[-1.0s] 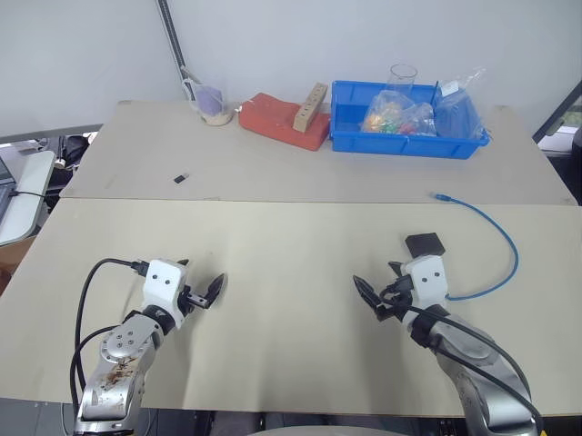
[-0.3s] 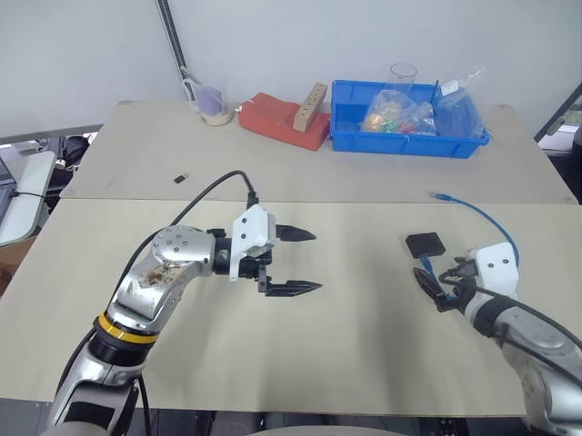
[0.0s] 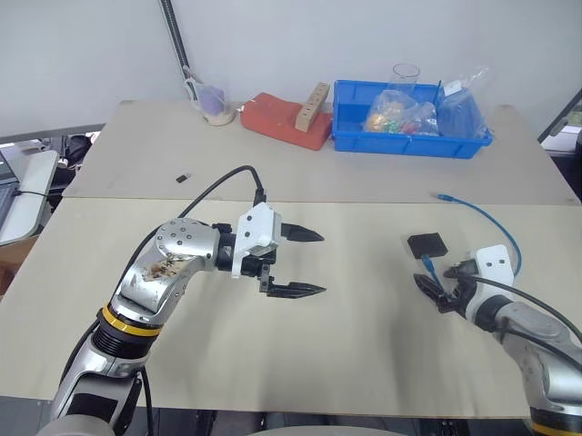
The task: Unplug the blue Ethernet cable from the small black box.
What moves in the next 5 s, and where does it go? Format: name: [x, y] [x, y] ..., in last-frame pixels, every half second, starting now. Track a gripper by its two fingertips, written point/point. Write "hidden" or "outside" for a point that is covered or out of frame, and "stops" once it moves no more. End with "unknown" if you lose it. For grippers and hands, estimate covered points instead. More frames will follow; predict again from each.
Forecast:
small black box: [426, 245] [412, 241] [363, 226] [315, 210] [300, 211] [301, 223] [302, 228] [303, 230] [303, 232] [288, 235] [266, 225]
blue Ethernet cable: [479, 249] [473, 242] [445, 228] [417, 214] [409, 213] [404, 223] [403, 227] [403, 228] [405, 231] [426, 238] [436, 236]
left gripper: [325, 239]/[326, 290] [318, 234]/[322, 280] [311, 215]/[318, 250] [304, 196]/[315, 219] [303, 200]/[311, 211] [306, 216]/[309, 225] [307, 221]/[310, 231] [308, 223]/[311, 233] [308, 225]/[312, 235] [295, 228]/[297, 238] [272, 215]/[275, 227]
right gripper: [414, 274]/[443, 273] [402, 259]/[414, 253] [368, 240]/[374, 231] [334, 220]/[334, 209] [321, 221]/[320, 206] [321, 240]/[323, 213] [322, 245]/[323, 223] [321, 246]/[322, 228] [321, 245]/[323, 237] [347, 256]/[349, 249] [350, 254]/[351, 248]

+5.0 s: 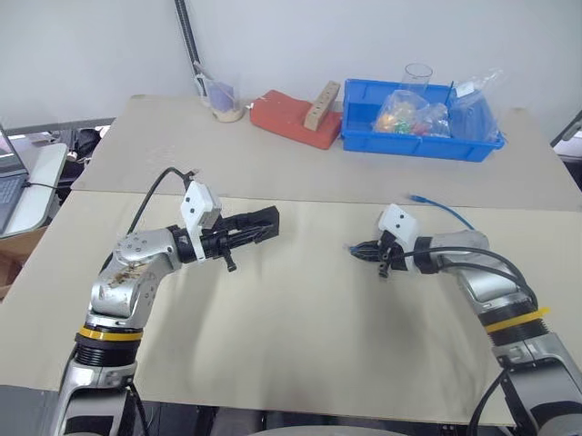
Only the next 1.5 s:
small black box: [265, 224] [253, 216] [243, 216] [232, 215]
left gripper: [270, 214]/[274, 226] [248, 215]/[261, 226] [226, 226]/[248, 239] [204, 238]/[235, 252]
right gripper: [350, 253]/[351, 248] [342, 254]/[351, 239] [334, 246]/[351, 223] [326, 238]/[350, 208]

